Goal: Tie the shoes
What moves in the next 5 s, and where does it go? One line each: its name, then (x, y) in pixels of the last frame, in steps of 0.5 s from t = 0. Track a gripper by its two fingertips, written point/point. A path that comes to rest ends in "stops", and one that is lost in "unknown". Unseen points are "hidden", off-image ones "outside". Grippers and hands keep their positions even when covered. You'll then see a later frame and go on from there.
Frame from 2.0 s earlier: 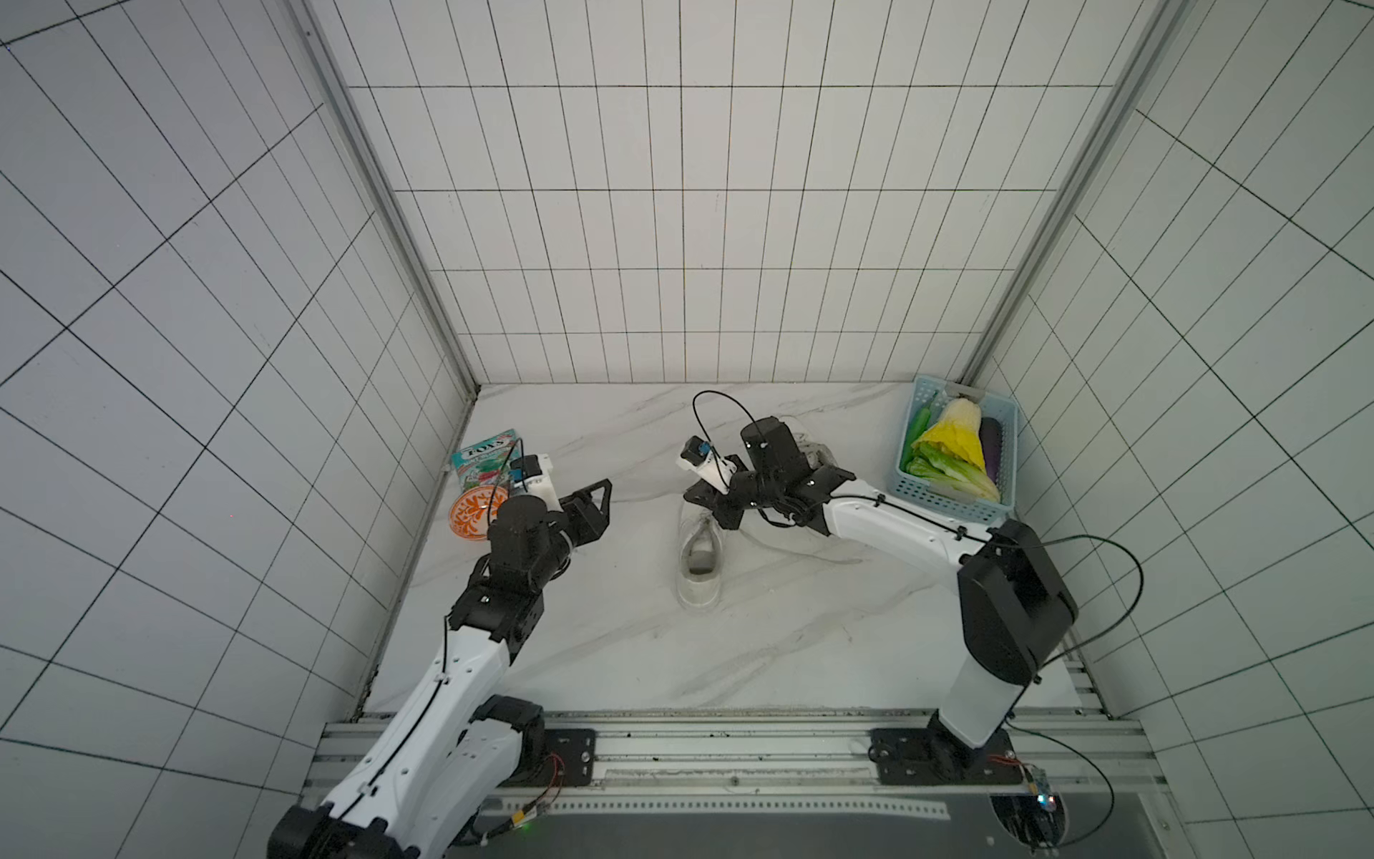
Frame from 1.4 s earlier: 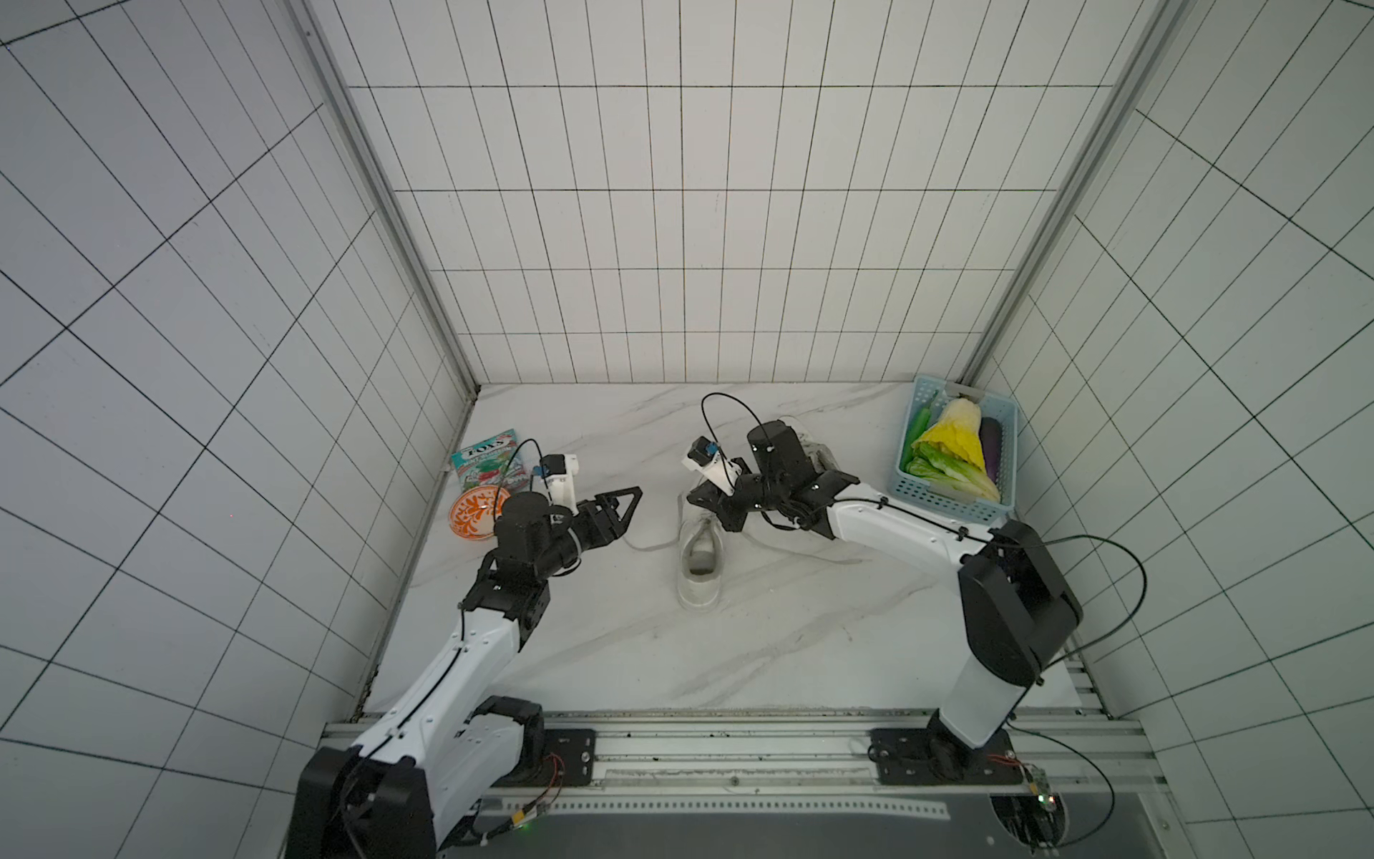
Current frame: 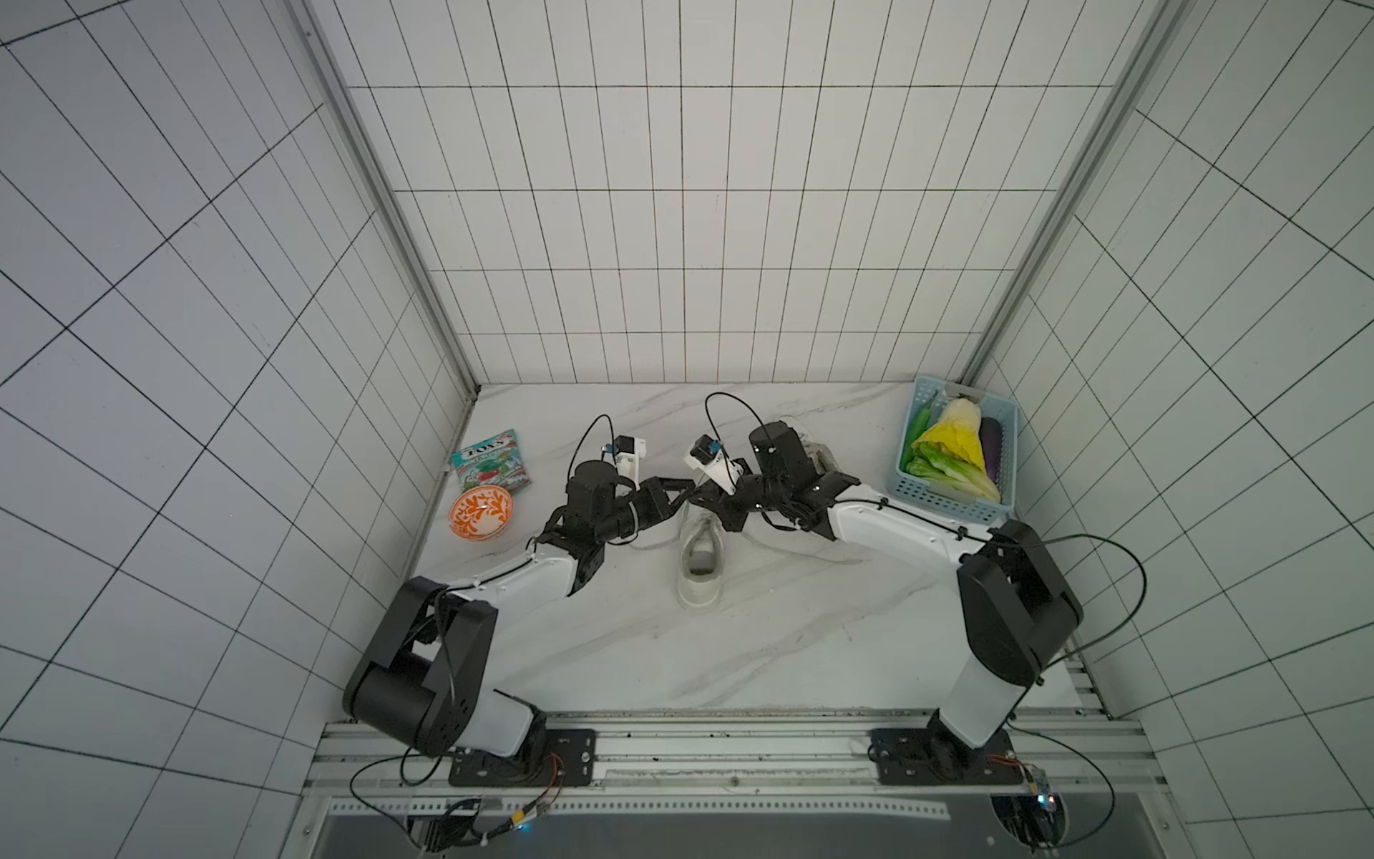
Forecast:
robot's right gripper: (689, 498)/(689, 497) (750, 475)/(774, 459) (843, 546)/(873, 561) (802, 533)/(829, 552) (795, 531)/(820, 554) (790, 523)/(816, 543) (782, 501)/(824, 524) (813, 485)/(844, 497) (813, 463)/(858, 483) (788, 525)/(827, 555) (782, 537)/(814, 567)

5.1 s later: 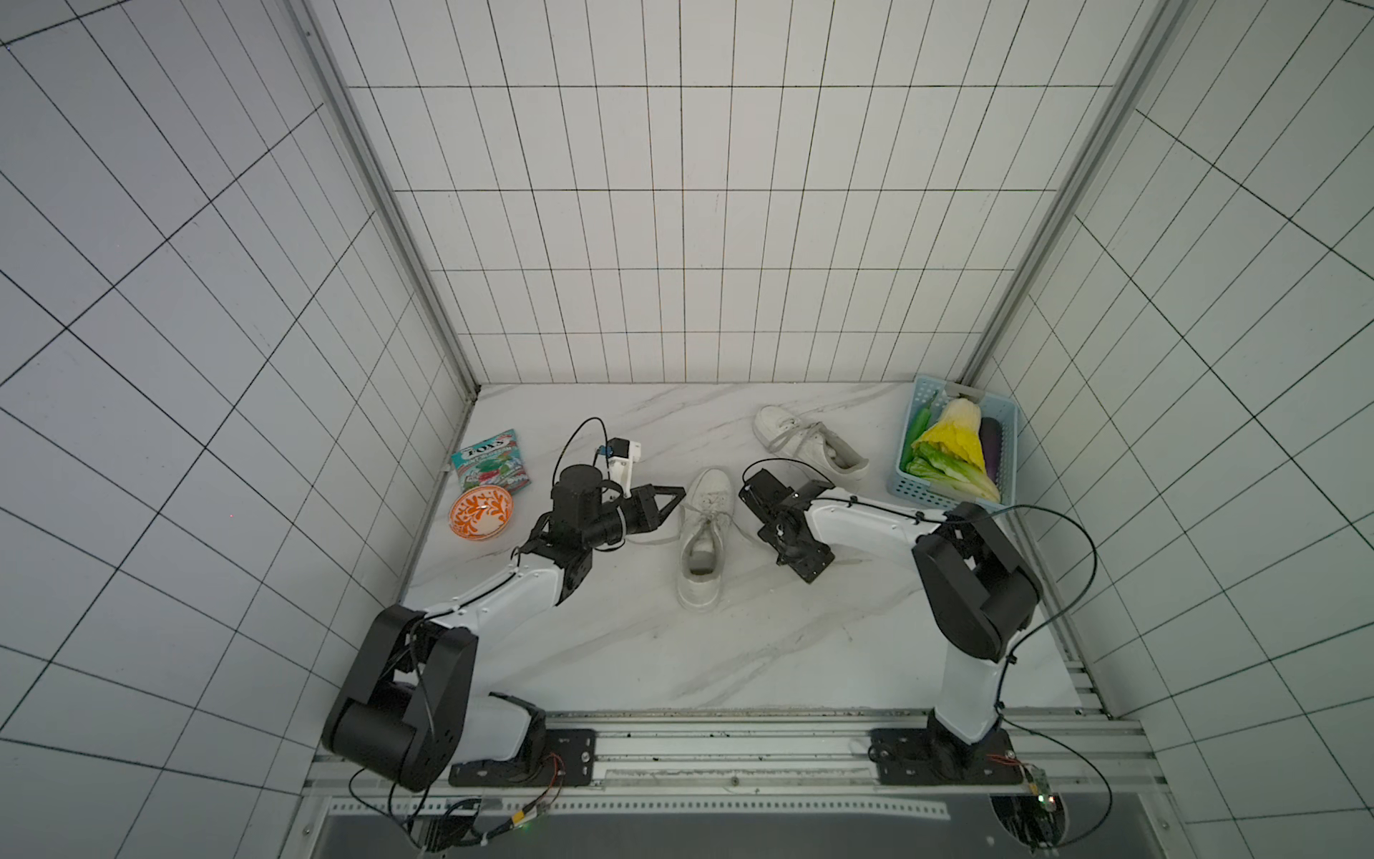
white shoelace: (788, 550) (788, 550) (788, 550) (753, 503) (715, 485) (681, 484) (661, 528) stops
white shoelace: (648, 541) (648, 541) (648, 541) (649, 541) (653, 537) (653, 537) (653, 533) (659, 524) (657, 519) stops
robot's left gripper: (681, 493)/(682, 493) (681, 494)/(682, 494) (683, 494)/(683, 494) (686, 492)/(687, 492) (689, 495)/(690, 495) (683, 498)/(683, 498) (686, 491)/(686, 491) (694, 488)/(695, 488) (693, 486)/(697, 486) (613, 476)/(639, 467) (610, 508)/(641, 499)
robot's right gripper: (783, 538)/(813, 567) (796, 540)/(817, 560) (809, 538)/(810, 539) (776, 458)/(777, 459) (681, 441)/(682, 441) (653, 443)/(674, 437) (753, 483)/(774, 457) (695, 520)/(705, 496) (687, 504)/(687, 503) stops

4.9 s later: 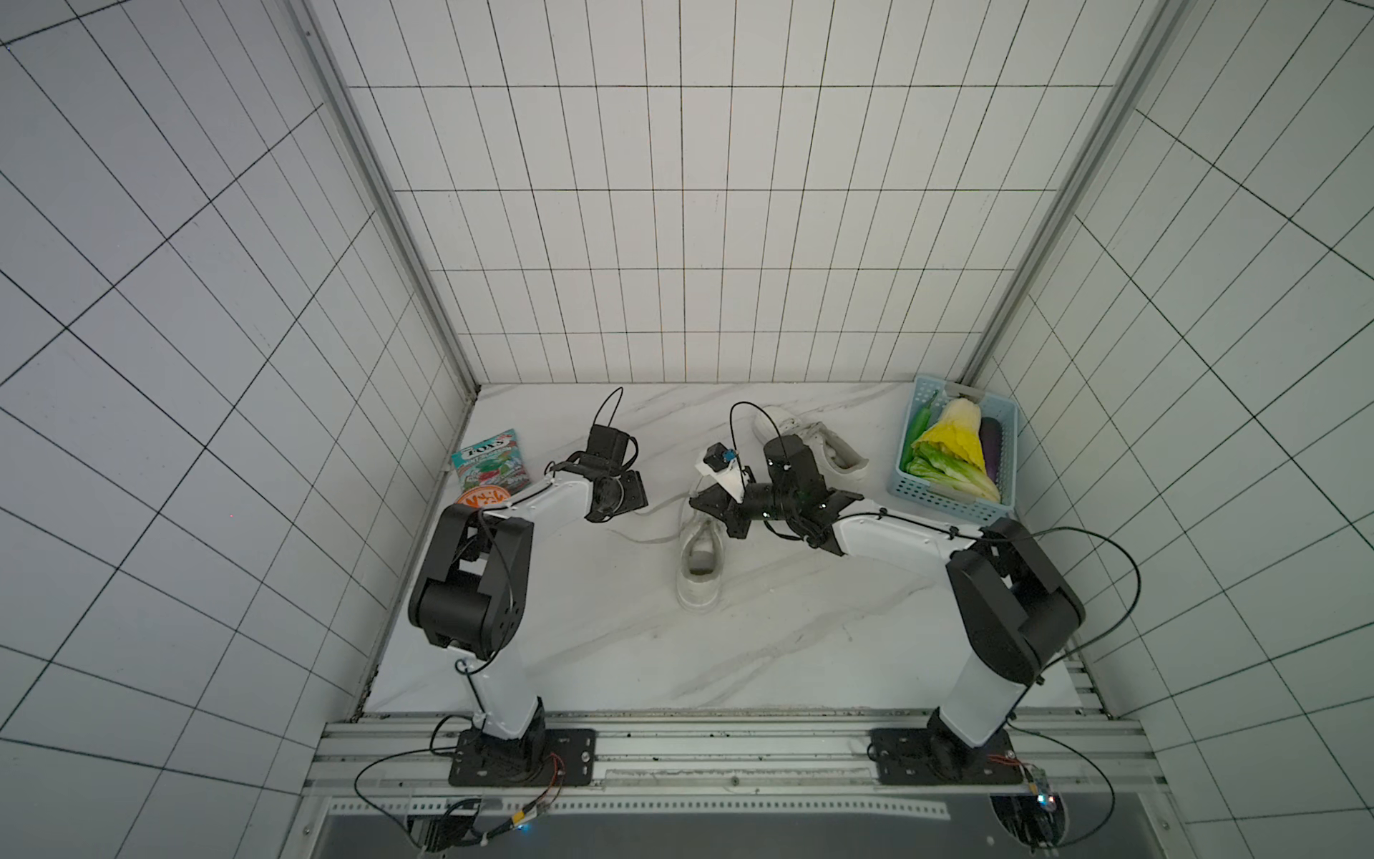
white shoelace: (655, 511) (655, 511) (655, 511) (665, 507) (675, 502) (701, 523) (739, 560) (744, 584) (742, 594) stops
robot's left gripper: (609, 505)/(640, 496) (615, 507)/(640, 501) (633, 500)/(635, 500) (626, 468)/(628, 467) (637, 470)/(638, 470) (729, 513)/(731, 514) (789, 572)/(790, 574) (832, 592)/(841, 624) (697, 483)/(719, 504) (670, 488)/(695, 487) (696, 498)/(706, 496)

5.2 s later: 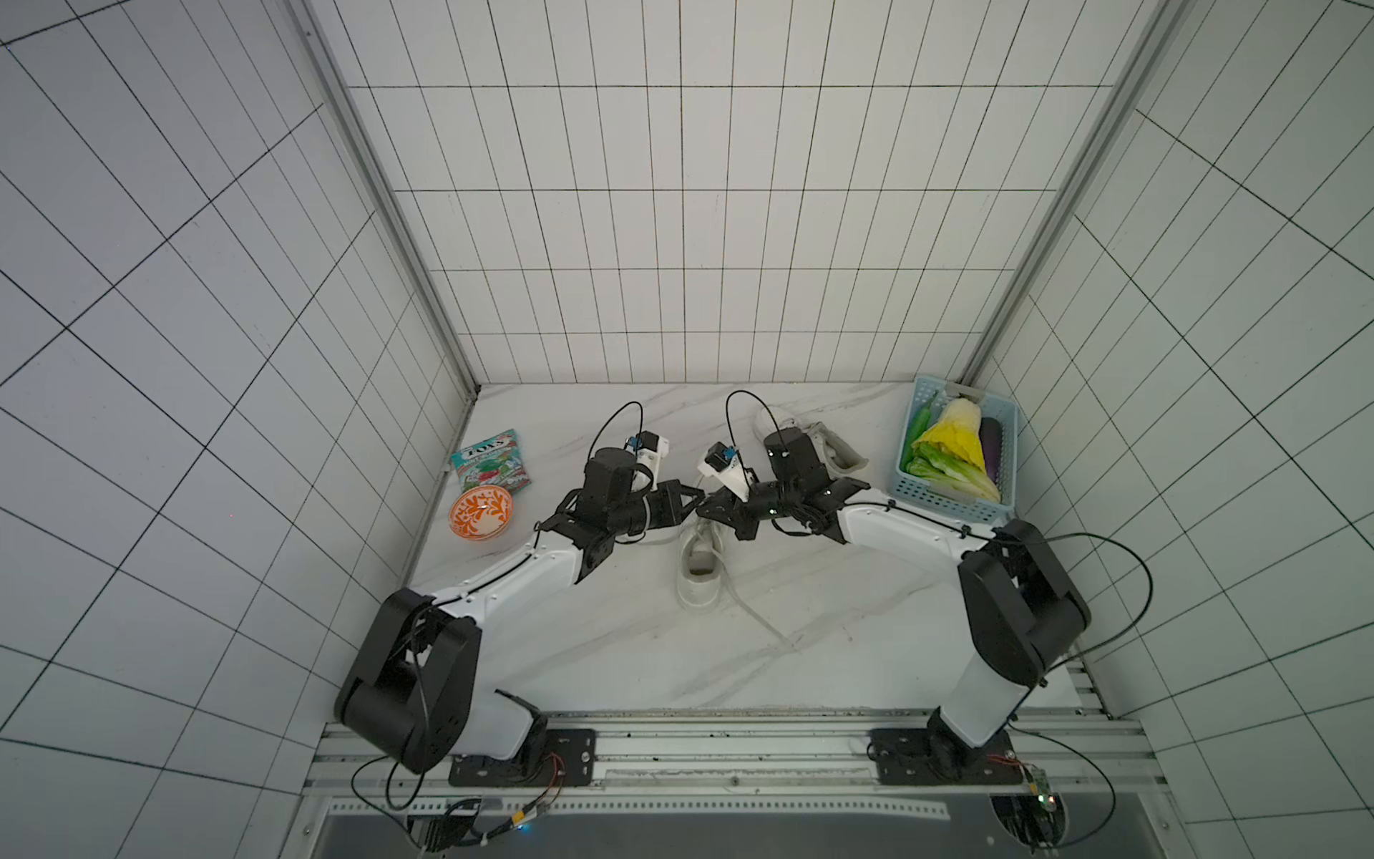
white shoelace: (741, 595) (741, 595) (741, 595) (741, 595) (741, 595) (741, 595) (745, 572) (751, 536) (750, 515) stops
robot's left gripper: (700, 496)/(701, 496) (697, 495)/(698, 495) (695, 495)/(696, 495) (693, 497)/(694, 497) (692, 500)/(693, 500) (690, 499)/(691, 499) (689, 501)/(690, 501) (698, 525)/(699, 525) (716, 539)/(717, 539) (735, 548)/(740, 550) (731, 539)/(748, 547)
robot's right gripper: (697, 510)/(698, 509) (743, 538)/(758, 515) (737, 572)/(749, 559) (734, 593)/(744, 578) (728, 595)/(736, 581) (726, 597)/(730, 589) (748, 568)/(749, 567) (765, 515)/(766, 514) (761, 492)/(762, 491) (748, 498)/(748, 498) (744, 501)/(745, 500)

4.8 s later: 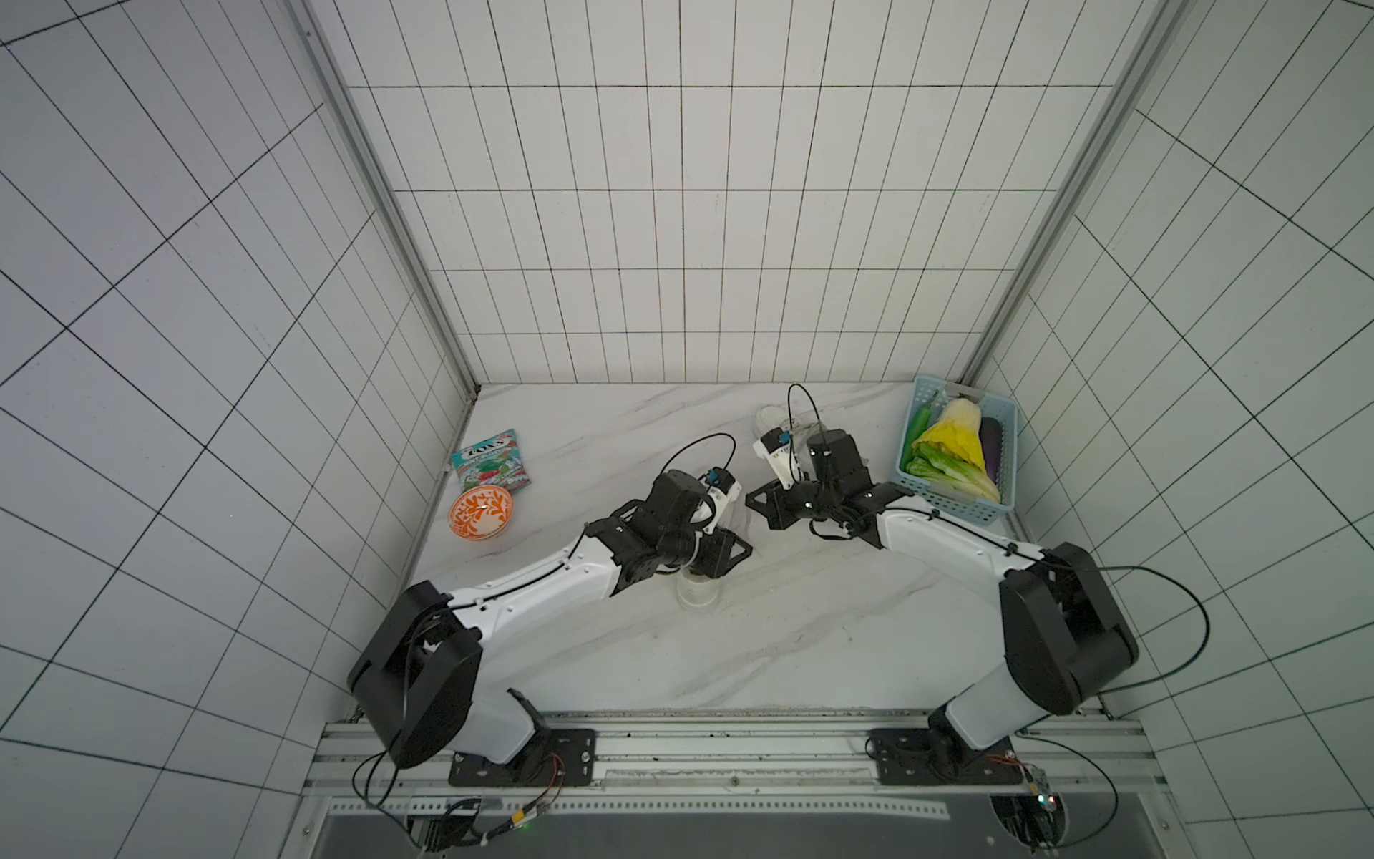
white shoelace: (741, 515) (739, 518) (736, 520) (732, 525) (728, 530) (724, 535) (720, 535) (716, 535) (712, 532) (709, 528) (705, 523)
robot's left gripper: (732, 544)/(748, 551) (691, 505)/(710, 509) (686, 517)/(700, 518) (696, 520)/(705, 521) (703, 518)/(705, 519) (706, 509)/(707, 509) stops
robot's right gripper: (744, 501)/(745, 500) (742, 504)/(743, 503) (739, 506)/(739, 505) (736, 507)/(737, 507) (740, 502)/(741, 501) (723, 525)/(724, 524) (714, 534)/(714, 533) (707, 521)/(708, 520) (703, 522)/(704, 521) (699, 514)/(699, 513) (693, 505)/(694, 504)

